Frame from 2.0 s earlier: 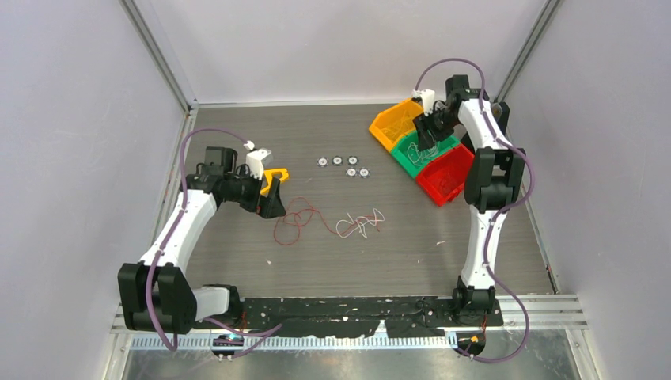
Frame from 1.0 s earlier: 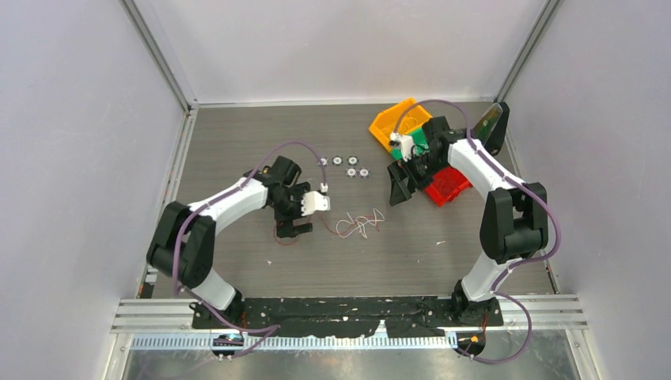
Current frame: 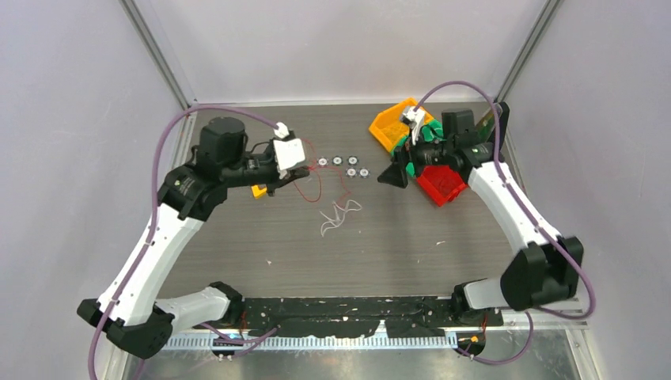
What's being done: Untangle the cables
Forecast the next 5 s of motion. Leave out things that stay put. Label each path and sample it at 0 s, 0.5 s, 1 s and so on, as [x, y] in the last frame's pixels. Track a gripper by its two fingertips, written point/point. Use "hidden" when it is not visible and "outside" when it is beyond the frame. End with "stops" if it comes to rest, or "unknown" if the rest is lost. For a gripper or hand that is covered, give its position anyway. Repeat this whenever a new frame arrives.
thin red cable: [320, 182] [316, 148] [320, 152] [324, 157] [334, 160] [368, 153] [466, 170] [455, 174] [452, 176] stops
thin white cable: [340, 216] [324, 214] [323, 217] stops
robot's left gripper: [310, 170]/[310, 171] [315, 148]/[315, 149] [309, 146]/[309, 147] [319, 158]/[320, 159] [324, 159]/[325, 159] [329, 156]/[337, 189] [333, 157]/[340, 190] [329, 160]/[338, 191] [319, 164]/[329, 194] [314, 167]/[325, 196] [313, 166]/[324, 195]
robot's right gripper: [378, 179]/[390, 160] [329, 179]/[332, 163] [324, 152]/[324, 151] [321, 163]/[325, 140] [325, 150]/[327, 147] [390, 135]/[391, 135] [478, 148]/[478, 147] [473, 151]/[473, 151] [444, 164]/[444, 164] [427, 180]/[427, 180] [441, 183]/[440, 172]

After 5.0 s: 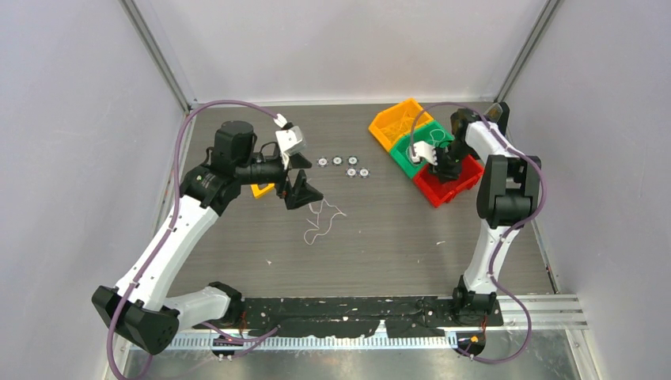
robot's right gripper: [440, 183]/[438, 174] [457, 169]/[458, 148] [461, 170]/[466, 150] [471, 148]/[482, 136] [460, 205]/[471, 196] [460, 197]/[467, 190] [463, 193]/[463, 192] [466, 176]/[473, 166] [448, 184]/[456, 174] [452, 178]/[453, 177] [451, 155]/[456, 149]

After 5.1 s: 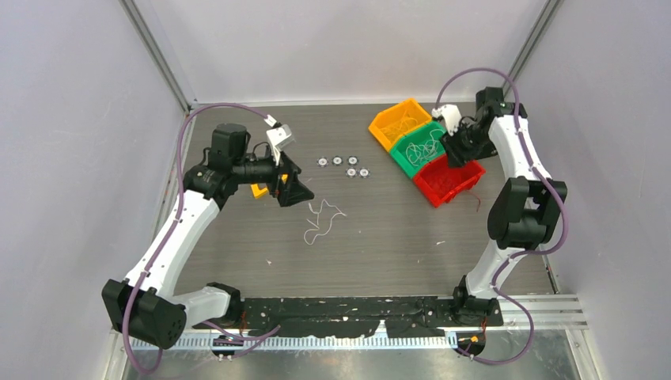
thin white cable: [323, 220] [323, 220] [323, 220] [323, 220] [323, 220] [323, 220] [322, 219] [321, 217] [320, 215] [360, 185] [411, 149]
robot's left gripper: [302, 172]/[314, 194] [304, 172]/[316, 194] [304, 172]/[316, 193] [305, 172]/[317, 192] [304, 170]/[316, 190] [295, 172]/[310, 191] [272, 185]/[293, 196] [268, 215]/[288, 211] [270, 213]/[288, 207] [265, 197]/[283, 194] [266, 190]/[283, 187]
robot's right gripper: [449, 167]/[456, 160] [450, 186]/[456, 180] [454, 168]/[454, 167] [441, 148]/[441, 148] [454, 177]/[455, 177] [453, 172]/[469, 158] [409, 171]/[425, 151] [336, 220]/[343, 199] [333, 211]/[333, 210] [361, 139]/[362, 138] [422, 140]/[423, 139]

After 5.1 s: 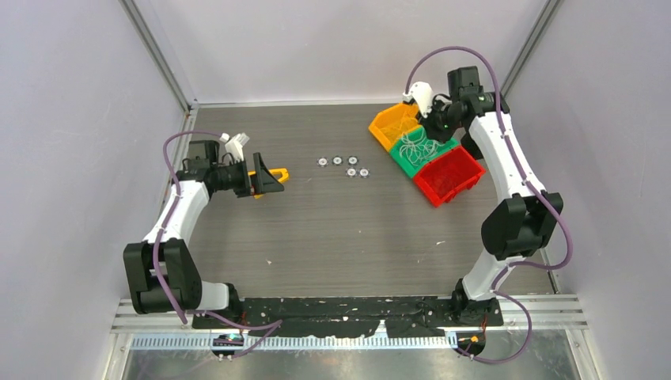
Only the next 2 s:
robot's left gripper: [266, 191]/[283, 186] [266, 191]/[283, 186] [266, 188]/[283, 183] [265, 180]/[282, 177] [253, 167]/[274, 171]
robot's right gripper: [428, 137]/[429, 136] [452, 130]/[452, 129] [432, 141]/[432, 140] [429, 151]/[431, 144] [440, 131]/[456, 107]

